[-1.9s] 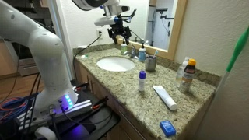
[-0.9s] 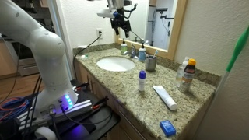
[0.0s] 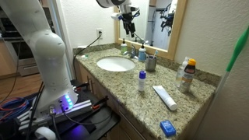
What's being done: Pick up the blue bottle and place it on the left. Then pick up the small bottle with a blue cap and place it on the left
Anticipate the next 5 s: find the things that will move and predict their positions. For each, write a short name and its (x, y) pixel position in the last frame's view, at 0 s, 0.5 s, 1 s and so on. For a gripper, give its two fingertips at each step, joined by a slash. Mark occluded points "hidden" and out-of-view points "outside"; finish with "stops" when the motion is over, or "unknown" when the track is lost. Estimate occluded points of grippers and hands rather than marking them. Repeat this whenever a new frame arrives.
blue pump soap bottle: (142, 54) (142, 54) (142, 54) (142, 54) (142, 54) (142, 54) (142, 53) (138, 41) (131, 31) (107, 28) (101, 31)
gripper: (133, 37)/(128, 34) (140, 45)/(137, 42) (142, 45)/(138, 43) (145, 47)/(141, 44) (145, 48)/(141, 45) (145, 48)/(142, 47) (144, 48)/(142, 47) (143, 35)/(141, 34) (134, 25)/(132, 24) (109, 22)/(106, 21) (103, 24)/(101, 24)

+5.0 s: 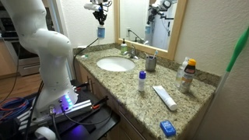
blue pump soap bottle: (101, 31) (107, 36) (113, 41) (117, 45) (116, 46) stops
gripper: (103, 24)/(101, 24) (107, 31)/(104, 31) (114, 38)/(112, 38) (119, 39)/(117, 39) (116, 41)/(115, 41) (117, 42)/(116, 42) (118, 38)/(114, 37) (115, 24)/(108, 24) (109, 14)/(105, 18) (105, 13)/(102, 17) (111, 19)/(107, 18)

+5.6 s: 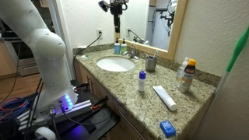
small white bottle with blue cap: (142, 81) (142, 81) (142, 81) (142, 81) (142, 81) (142, 81) (141, 81) (140, 80) (138, 66) (130, 43) (117, 37)
gripper: (118, 32)/(119, 33) (117, 40)/(120, 40) (122, 49)/(131, 48) (124, 56)/(136, 55) (129, 65)/(142, 65) (134, 72)/(148, 71) (135, 74)/(147, 74) (138, 76)/(144, 76) (137, 60)/(143, 60) (129, 38)/(134, 37) (114, 32)/(116, 32)

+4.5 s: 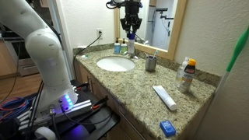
small white bottle with blue cap: (131, 43) (118, 38) (107, 33) (99, 31) (98, 34) (97, 36) (97, 38) (98, 41) (99, 46) (99, 49) (99, 50)
gripper: (129, 38)/(134, 37) (115, 33)/(118, 33) (108, 32)/(110, 31) (98, 25)/(99, 25) (97, 30)/(98, 30) (96, 33)/(97, 32) (96, 36)/(97, 35) (97, 37)/(98, 36) (98, 44)/(99, 44) (99, 47)/(100, 47) (98, 46)/(100, 45)

